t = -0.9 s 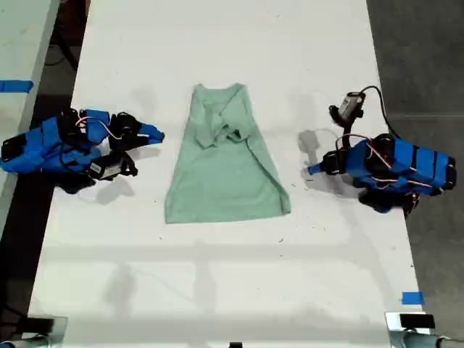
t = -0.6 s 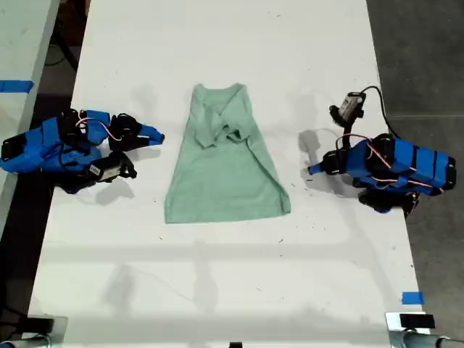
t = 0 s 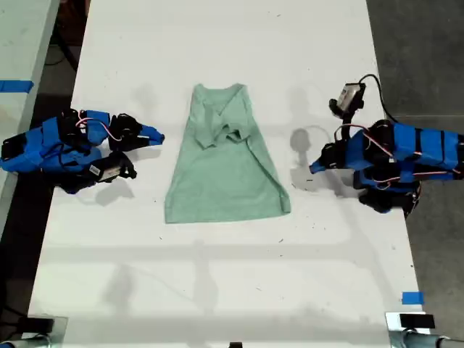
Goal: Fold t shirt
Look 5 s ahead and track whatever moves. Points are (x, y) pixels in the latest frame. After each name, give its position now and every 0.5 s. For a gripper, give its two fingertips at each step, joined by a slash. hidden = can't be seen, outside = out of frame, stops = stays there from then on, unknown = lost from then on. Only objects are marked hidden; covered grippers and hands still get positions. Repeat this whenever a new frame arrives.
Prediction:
robot's right gripper: (314, 168)/(314, 168) (291, 182)/(273, 183) (294, 190)/(285, 190) (294, 189)/(293, 189) (267, 184)/(267, 184) (253, 194)/(250, 195) (250, 190)/(229, 196) (302, 168)/(292, 168) (313, 176)/(312, 176) stops

